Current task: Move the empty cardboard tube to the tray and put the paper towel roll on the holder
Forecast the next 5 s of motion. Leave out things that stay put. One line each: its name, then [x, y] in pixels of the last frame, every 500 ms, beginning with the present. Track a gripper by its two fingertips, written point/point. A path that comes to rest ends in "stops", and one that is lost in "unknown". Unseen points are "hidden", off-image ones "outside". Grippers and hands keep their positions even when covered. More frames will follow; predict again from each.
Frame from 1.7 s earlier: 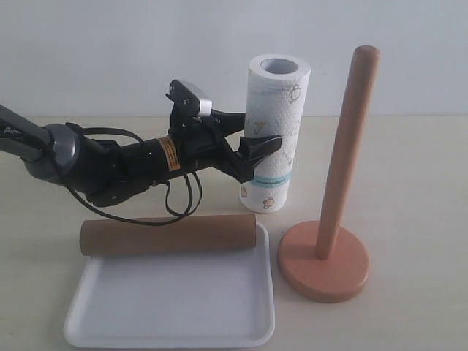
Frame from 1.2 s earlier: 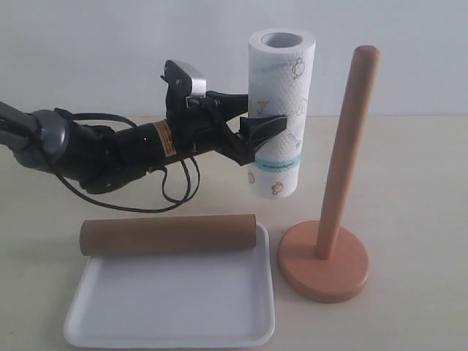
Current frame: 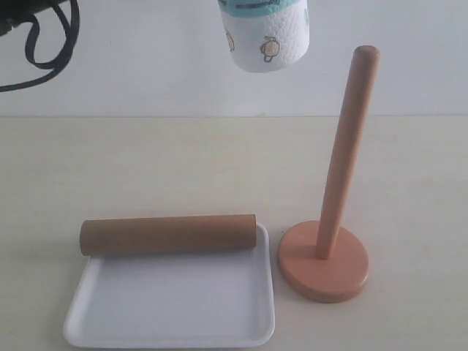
printed white paper towel roll: [265, 31] [312, 19] [353, 31] [366, 61] [367, 94] [359, 128] [347, 154] [347, 154] [346, 154] [343, 177] [343, 177]
wooden paper towel holder: [334, 195] [334, 195] [334, 195] [333, 193] [330, 187] [329, 185] [329, 187] stops
robot's left gripper: outside outside outside outside [335, 55]/[374, 80] [325, 104]/[360, 132] [312, 131]/[346, 159] [311, 128]/[346, 155] [311, 128]/[346, 156] [302, 132]/[347, 163] [304, 100]/[351, 133]

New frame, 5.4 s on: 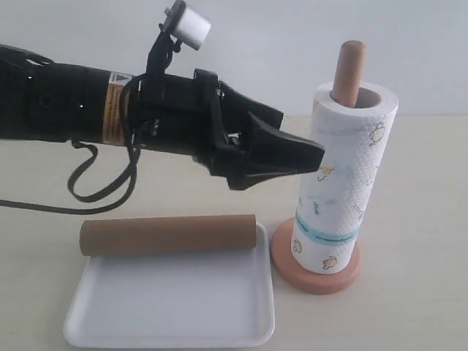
robot's left gripper: [281, 117]/[318, 148] [292, 216]/[294, 225] [281, 234]/[280, 239] [249, 282]/[248, 289] [224, 273]/[223, 278] [29, 91]/[27, 95] outside outside outside outside outside

